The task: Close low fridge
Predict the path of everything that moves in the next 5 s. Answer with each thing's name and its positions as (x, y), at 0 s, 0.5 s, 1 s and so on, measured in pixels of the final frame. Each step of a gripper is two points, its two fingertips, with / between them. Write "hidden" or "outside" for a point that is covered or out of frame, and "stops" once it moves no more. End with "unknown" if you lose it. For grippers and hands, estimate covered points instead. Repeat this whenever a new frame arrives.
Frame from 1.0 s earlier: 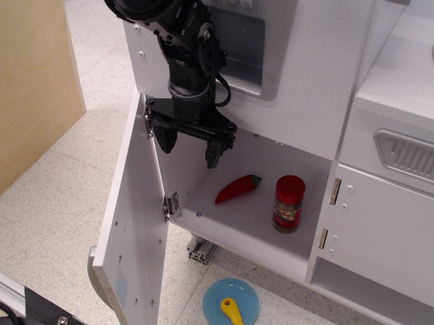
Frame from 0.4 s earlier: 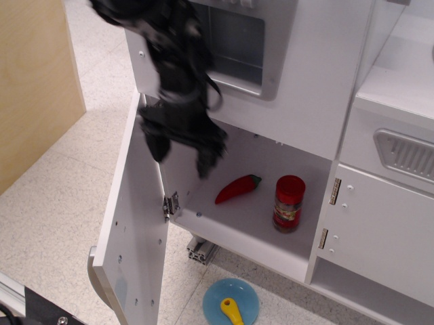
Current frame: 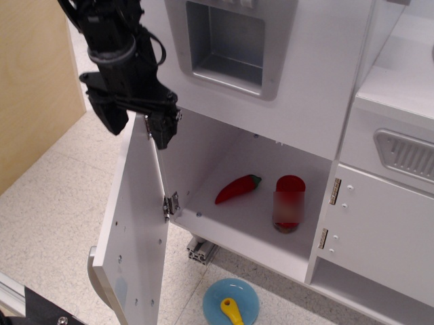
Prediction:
white lower fridge door: (134, 240) (134, 240) (137, 241) (177, 234) (201, 224) (201, 225) (201, 224) (223, 208) (233, 196) stops
black robot gripper: (116, 134)/(161, 149) (93, 149)/(140, 162) (110, 182)/(159, 194) (148, 191)/(198, 199) (165, 165)/(218, 175) (149, 185)/(196, 199) (155, 208)/(196, 225) (184, 197)/(228, 210) (203, 189)/(246, 199) (183, 202)/(226, 215) (170, 209)/(214, 225)

